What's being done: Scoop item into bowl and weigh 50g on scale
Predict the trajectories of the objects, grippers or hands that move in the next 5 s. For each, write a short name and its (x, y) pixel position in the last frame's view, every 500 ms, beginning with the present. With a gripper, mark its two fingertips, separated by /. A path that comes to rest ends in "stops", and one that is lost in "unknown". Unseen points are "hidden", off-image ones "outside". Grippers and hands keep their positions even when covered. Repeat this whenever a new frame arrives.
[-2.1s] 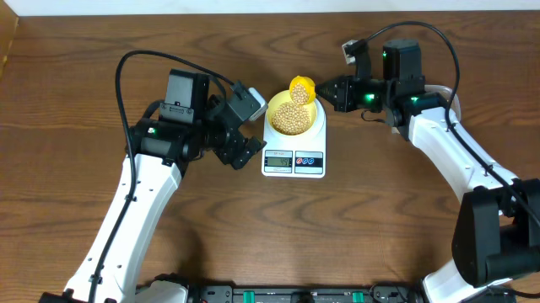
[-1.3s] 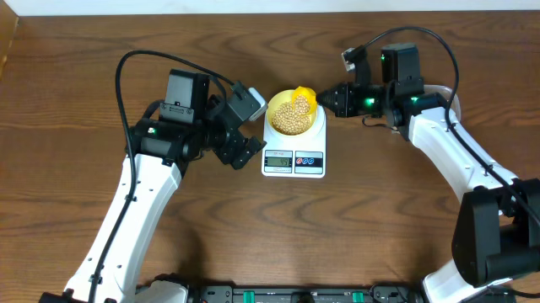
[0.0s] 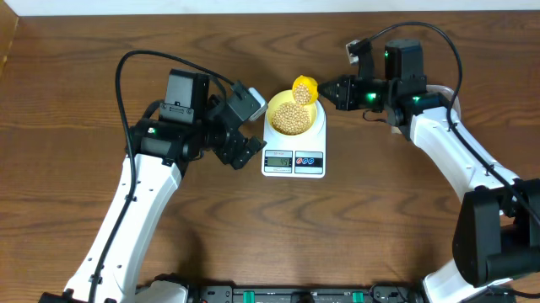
yellow measuring scoop: (316, 90) (313, 91) (315, 90) (313, 90) (313, 89) (313, 87) (311, 88) (321, 78) (351, 72) (390, 73) (431, 89)
robot's right gripper: (319, 89)/(319, 89) (317, 90)/(317, 90) (318, 88)/(318, 88) (315, 90)/(315, 90) (317, 89)/(317, 89) (316, 90)/(316, 90) (315, 87)/(315, 87) (329, 77)/(329, 77) (360, 71)/(360, 71) (400, 73)/(400, 73) (441, 90)/(441, 90)

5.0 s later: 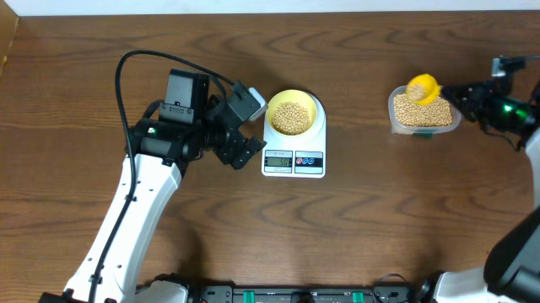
yellow measuring scoop: (434, 90) (466, 93) (465, 94) (463, 95) (461, 96) hidden (451, 110) (445, 115) (436, 121) (432, 123) (431, 122)
robot's right gripper: (444, 91)/(444, 91) (472, 92)/(472, 92) (465, 94)/(465, 94) (452, 94)/(452, 94) (456, 98)/(456, 98) (458, 105)/(458, 105) (460, 96)/(460, 96) (444, 108)/(444, 108) (436, 111)/(442, 116) (424, 102)/(453, 124) (413, 113)/(450, 126)

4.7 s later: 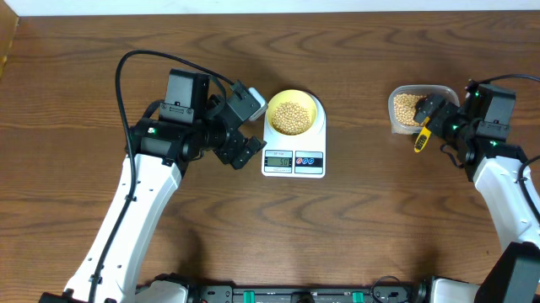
robot's right gripper: (419, 103)/(452, 123) (418, 116)/(458, 127) (440, 123)/(488, 131) (439, 129)/(487, 138) stops

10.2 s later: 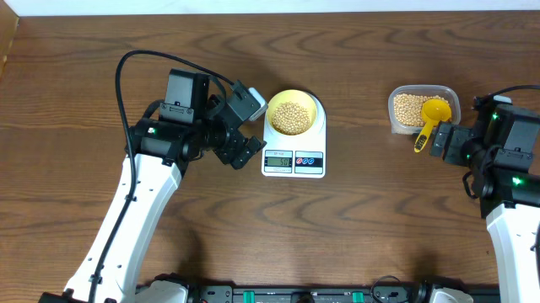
robot's left gripper: (239, 114)/(263, 144) (239, 114)/(263, 144) (239, 115)/(263, 144) (236, 120)/(262, 152) (226, 121)/(258, 152) (208, 128)/(248, 149) (198, 142)/(239, 157) (190, 152)/(233, 165) (185, 162)/(227, 171) (181, 168)/(222, 175) (179, 169)/(220, 175)

